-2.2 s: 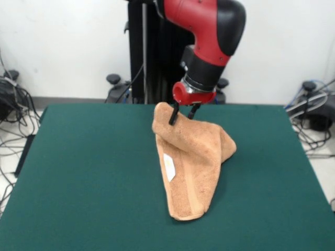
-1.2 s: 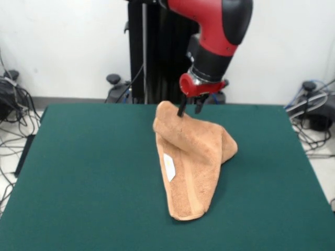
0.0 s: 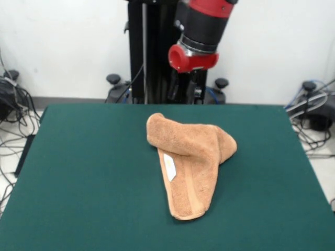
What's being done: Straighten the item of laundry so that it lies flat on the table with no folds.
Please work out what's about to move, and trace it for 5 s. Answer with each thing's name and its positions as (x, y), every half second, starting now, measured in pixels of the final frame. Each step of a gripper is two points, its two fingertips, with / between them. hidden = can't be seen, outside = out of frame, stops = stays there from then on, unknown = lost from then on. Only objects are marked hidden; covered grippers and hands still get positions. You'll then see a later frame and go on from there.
gripper: (189, 95)/(176, 98) (180, 93)/(167, 96) (180, 93)/(166, 95) (180, 93)/(167, 95) (181, 91)/(168, 94) (185, 93)/(172, 96) (198, 101)/(185, 106) (205, 98)/(193, 105) (210, 97)/(199, 106) (213, 107)/(201, 115) (209, 119)/(194, 128)

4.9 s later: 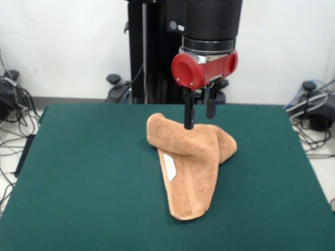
gripper: (210, 117)/(196, 126) (199, 135)/(183, 144) (184, 150)/(168, 160) (184, 165)/(168, 176) (182, 174)/(166, 186) (182, 182)/(166, 194) (195, 190)/(180, 203) (204, 194)/(190, 207) (201, 197)/(188, 210) (193, 197)/(181, 210) (185, 196)/(173, 209)

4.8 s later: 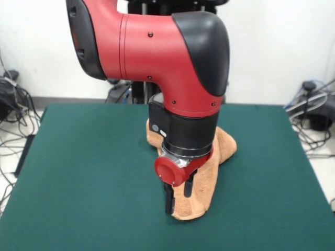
gripper: (188, 197)/(176, 210) (180, 197)/(168, 210) (177, 208)/(165, 221) (179, 214)/(167, 228) (179, 215)/(167, 229) (180, 215)/(167, 229) (180, 215)/(168, 229) (180, 215)/(168, 229) (179, 210)/(167, 223) (181, 202)/(169, 214) (179, 203)/(168, 216)

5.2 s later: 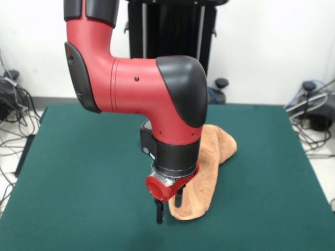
gripper: (178, 207)/(166, 220) (181, 214)/(170, 226) (194, 216)/(184, 228) (196, 216)/(186, 228) (192, 218)/(182, 230) (185, 215)/(175, 228) (178, 209)/(169, 221) (174, 208)/(164, 220) (171, 208)/(162, 220) (170, 211)/(159, 223) (172, 215)/(161, 227)

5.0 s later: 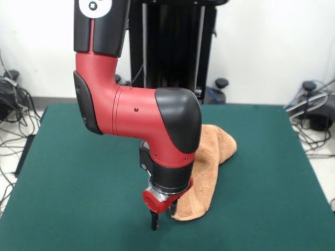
gripper: (172, 215)/(161, 227) (173, 215)/(161, 227) (174, 215)/(162, 226) (174, 214)/(163, 226) (175, 213)/(164, 224) (177, 212)/(166, 223) (177, 212)/(166, 223) (177, 213)/(166, 225) (177, 214)/(166, 225) (177, 214)/(166, 225) (172, 219)/(172, 219)

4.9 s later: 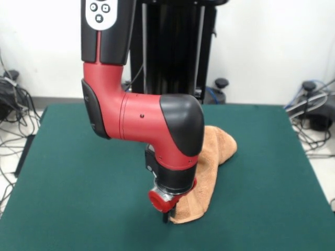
orange towel: (189, 163) (189, 163) (189, 163) (190, 160) (191, 154) (192, 151) (191, 148) (186, 141) (163, 128) (153, 130) (154, 134)
gripper: (174, 217)/(170, 221) (172, 219)/(172, 219) (172, 219)/(172, 219) (173, 206)/(173, 206) (180, 181)/(180, 181) (183, 175)/(183, 175) (179, 154)/(179, 154) (179, 110)/(179, 110) (171, 72)/(171, 72) (167, 59)/(167, 59) (174, 65)/(174, 65)

